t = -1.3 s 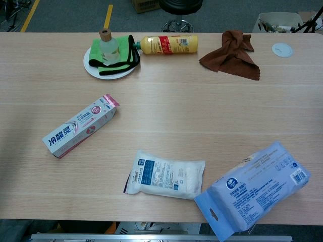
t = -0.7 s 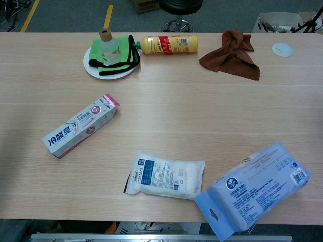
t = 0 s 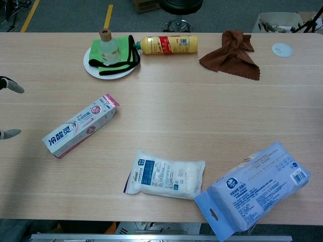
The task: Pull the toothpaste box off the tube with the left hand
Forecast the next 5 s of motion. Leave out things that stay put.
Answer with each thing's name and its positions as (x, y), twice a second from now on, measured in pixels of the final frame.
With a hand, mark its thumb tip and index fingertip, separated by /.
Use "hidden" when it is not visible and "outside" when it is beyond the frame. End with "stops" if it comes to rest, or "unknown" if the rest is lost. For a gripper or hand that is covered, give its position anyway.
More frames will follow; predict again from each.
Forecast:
white and pink toothpaste box: (81, 126) (81, 126) (81, 126) (82, 124) (84, 122) (84, 122) (84, 122) (84, 122) (84, 120) (77, 110) (57, 93)
five-fingered robot hand: (20, 131)/(23, 92) (49, 138)/(52, 99) (68, 139)/(65, 103) (73, 135)/(69, 104) (79, 137)/(76, 106) (81, 140)/(78, 105) (77, 139)/(74, 106) (75, 140)/(73, 110) (73, 139)/(73, 112) (62, 128)/(65, 100) (34, 109)/(44, 79)

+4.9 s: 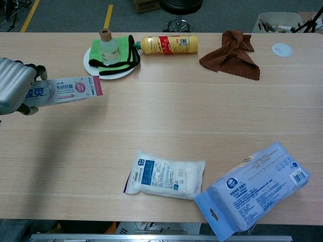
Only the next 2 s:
white and pink toothpaste box: (59, 92) (51, 94) (48, 89) (59, 112) (61, 130)
white printed toothpaste tube: hidden (89, 95) (114, 99) (118, 100) (118, 100)
five-fingered robot hand: (38, 109)/(45, 79) (25, 107)/(40, 80) (21, 102)/(36, 74) (33, 107)/(42, 62) (33, 98)/(36, 46)

